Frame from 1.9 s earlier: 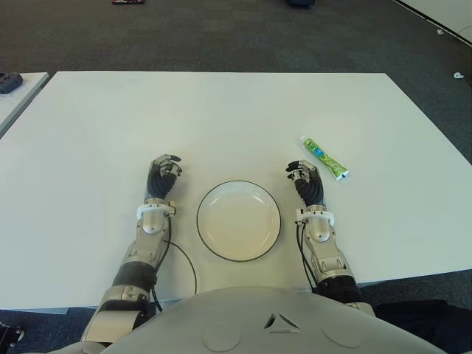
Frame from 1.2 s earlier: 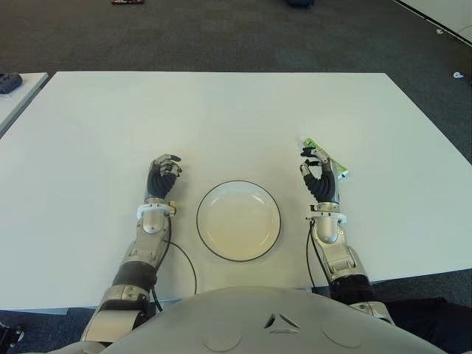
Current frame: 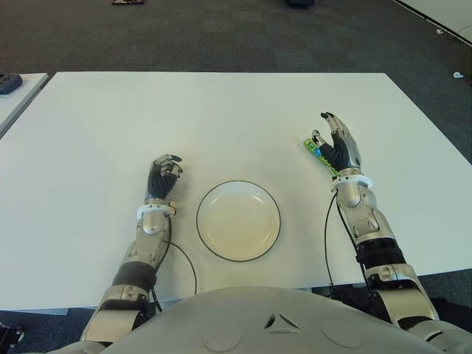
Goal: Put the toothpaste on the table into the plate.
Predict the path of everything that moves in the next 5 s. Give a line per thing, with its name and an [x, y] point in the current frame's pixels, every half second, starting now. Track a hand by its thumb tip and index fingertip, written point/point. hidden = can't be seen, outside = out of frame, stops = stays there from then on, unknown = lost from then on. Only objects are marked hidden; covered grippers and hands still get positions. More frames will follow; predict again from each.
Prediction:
left robot hand: [178, 171]/[181, 160] [178, 170]/[181, 159] [177, 170]/[181, 158] [176, 168]/[179, 156] [174, 167]/[177, 155] [172, 166]/[175, 154] stops
right robot hand: [315, 131]/[322, 114] [316, 125]/[322, 112] [312, 136]/[319, 125] [311, 144]/[321, 133] [310, 151]/[320, 140] [308, 156]/[318, 143] [306, 157]/[317, 144] [305, 157]/[317, 143] [305, 156]/[318, 141] [309, 154]/[321, 140] [313, 152]/[324, 139]

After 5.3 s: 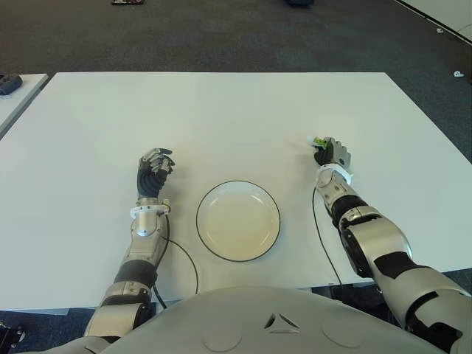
green toothpaste tube: [330, 156] [329, 155] [327, 153] [318, 137] [302, 131] [274, 147] [242, 173] [234, 191] [236, 200] stops
right robot hand: [316, 150]/[325, 139] [314, 149]/[324, 137] [312, 147]/[322, 136] [304, 131]/[314, 118] [288, 128]/[295, 112] [260, 147]/[260, 129] [232, 180]/[226, 161] [226, 198]/[218, 181] [229, 209]/[219, 192] [226, 222]/[215, 193] [220, 223]/[209, 184]

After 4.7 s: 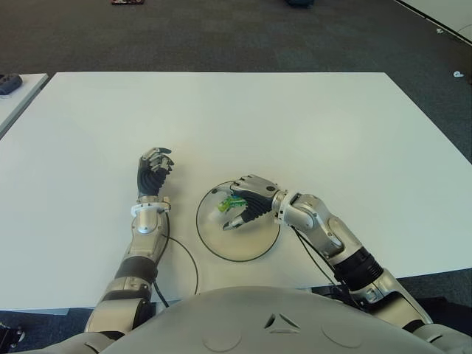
green toothpaste tube: [239, 201] [238, 198] [244, 211] [249, 224] stops
right robot hand: [223, 228]/[212, 191] [218, 219]/[207, 179] [222, 211]/[210, 171] [227, 204]/[212, 164] [249, 192]/[236, 140] [264, 178]/[257, 130] [276, 163]/[277, 129] [288, 148]/[297, 129] [294, 157]/[299, 139] [296, 161]/[297, 145] [296, 164]/[296, 150]

